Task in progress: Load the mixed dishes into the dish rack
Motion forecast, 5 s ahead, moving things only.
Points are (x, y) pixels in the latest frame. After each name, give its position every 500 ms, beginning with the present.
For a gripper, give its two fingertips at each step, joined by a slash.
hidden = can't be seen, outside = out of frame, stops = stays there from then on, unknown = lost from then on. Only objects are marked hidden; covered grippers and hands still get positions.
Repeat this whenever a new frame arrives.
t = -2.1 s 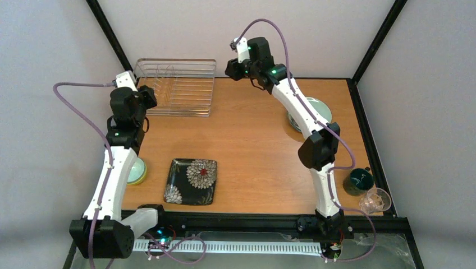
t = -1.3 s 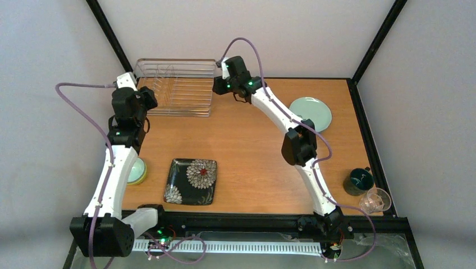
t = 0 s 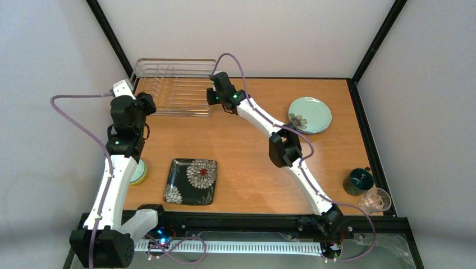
wire dish rack: (173, 88) (173, 88) (174, 94) (180, 96) (208, 93) (224, 95) (229, 99) (235, 105) stops
left gripper: (152, 98)/(155, 109) (152, 100)/(156, 111) (153, 103)/(156, 114) (155, 107)/(158, 118) (158, 110)/(161, 118) (162, 110)/(164, 118) (165, 111)/(167, 119) (168, 111)/(169, 118) (170, 110)/(169, 117) (172, 109)/(171, 115) (174, 107)/(173, 113)
right gripper: (207, 99)/(213, 103) (207, 99)/(211, 101) (210, 98)/(214, 99) (217, 98)/(220, 99) (244, 100)/(246, 101) (259, 106)/(262, 107) (266, 111)/(269, 112) (274, 115)/(277, 115) (277, 118)/(279, 119) (277, 118)/(281, 119) (278, 112)/(283, 113)

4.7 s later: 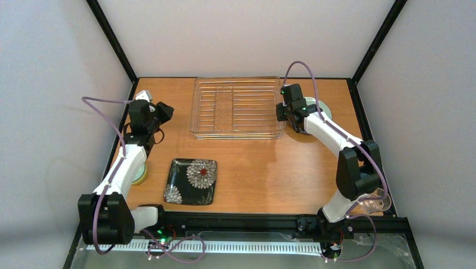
wire dish rack: (237, 108) (237, 108) (237, 108) (237, 108) (237, 108) (238, 108) (239, 109) (241, 113) (243, 117) (243, 121) (244, 124)
left gripper: (173, 108)/(172, 114) (175, 107)/(173, 112) (176, 105)/(174, 109) (178, 106)/(176, 109) (182, 107)/(180, 110) (183, 107)/(182, 110) (185, 110)/(184, 113) (185, 111)/(184, 114) (186, 111)/(184, 114) (188, 111)/(186, 115) (190, 112)/(188, 115)
right gripper: (277, 117)/(282, 118) (279, 108)/(284, 110) (281, 100)/(287, 102) (283, 94)/(288, 96) (280, 99)/(285, 101) (278, 101)/(283, 104) (278, 104)/(281, 105) (280, 109)/(283, 110) (282, 113)/(285, 114) (282, 115)/(285, 116) (283, 117)/(286, 118)

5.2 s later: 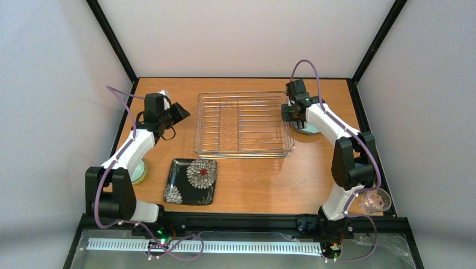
left gripper: (190, 113)/(188, 116) (188, 111)/(187, 114) (187, 121)/(185, 124) (185, 138)/(184, 141) (182, 151)/(181, 154) (183, 155)/(181, 158) (184, 155)/(182, 158) (184, 154)/(183, 157) (185, 153)/(184, 156) (186, 156)/(184, 159) (187, 158)/(185, 161)
right gripper: (283, 117)/(286, 118) (284, 105)/(288, 106) (276, 114)/(282, 117) (263, 137)/(270, 141) (252, 166)/(257, 169) (234, 180)/(237, 182) (221, 183)/(224, 185) (214, 183)/(216, 186) (210, 185)/(213, 187) (202, 183)/(205, 186) (199, 183)/(202, 185)

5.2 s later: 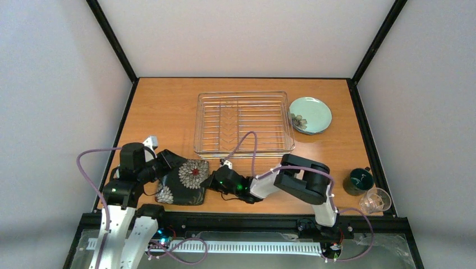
black square floral plate: (182, 182) (195, 181) (208, 185) (221, 191) (222, 178) (224, 166) (230, 157) (237, 140) (237, 125) (233, 118) (229, 112)
left gripper: (187, 159)/(186, 162) (184, 153)/(182, 156) (181, 149)/(179, 152) (183, 147)/(177, 155) (187, 141)/(182, 149) (190, 124)/(186, 134) (193, 111)/(189, 121) (195, 111)/(189, 118) (198, 113)/(192, 118) (202, 113)/(198, 117) (206, 113)/(202, 115)
right gripper: (200, 184)/(202, 186) (212, 181)/(213, 184) (225, 182)/(227, 185) (237, 185)/(239, 188) (240, 172)/(242, 176) (242, 160)/(245, 164) (247, 151)/(249, 155) (253, 132)/(255, 136) (254, 117)/(256, 121) (251, 108)/(252, 112) (247, 102)/(249, 106)

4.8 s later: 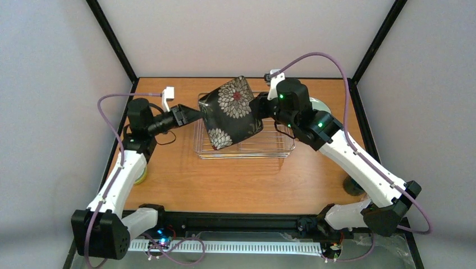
black square floral plate: (231, 113) (226, 111) (221, 106) (219, 103) (220, 103) (221, 103) (224, 101) (228, 96) (234, 89) (248, 91) (251, 80)
left gripper: (205, 114)/(201, 117) (208, 111)/(205, 113) (211, 108)/(207, 109) (208, 106)/(205, 107) (209, 104)/(206, 105) (210, 102)/(207, 103) (213, 99)/(210, 100) (217, 93)/(214, 95) (223, 84)/(220, 86) (239, 83)/(236, 87) (242, 72)/(239, 77)
right gripper: (249, 103)/(251, 107) (245, 101)/(246, 105) (239, 97)/(241, 100) (238, 94)/(239, 98) (240, 98)/(242, 101) (242, 100)/(244, 103) (244, 99)/(246, 104) (252, 95)/(257, 103) (265, 94)/(269, 105) (276, 100)/(277, 112) (289, 108)/(288, 121)

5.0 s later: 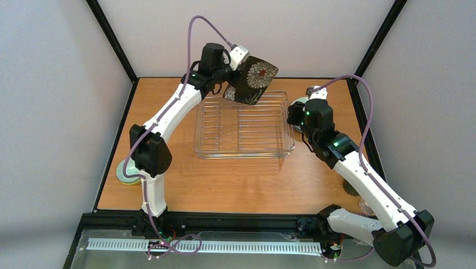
black square floral plate: (251, 80) (255, 93) (255, 95) (255, 97) (256, 98) (256, 100) (259, 101) stops
left gripper: (242, 72)/(239, 77) (252, 90)/(248, 88) (253, 93)/(250, 90) (254, 95)/(251, 92) (254, 97)/(251, 94) (255, 100)/(252, 96) (258, 100)/(255, 97) (262, 99)/(259, 96) (263, 99)/(259, 94) stops
right gripper: (289, 108)/(288, 121) (295, 119)/(292, 131) (296, 121)/(293, 133) (296, 123)/(293, 135) (296, 128)/(293, 140) (297, 134)/(294, 145) (299, 138)/(295, 148) (300, 139)/(296, 149) (300, 138)/(295, 148) stops

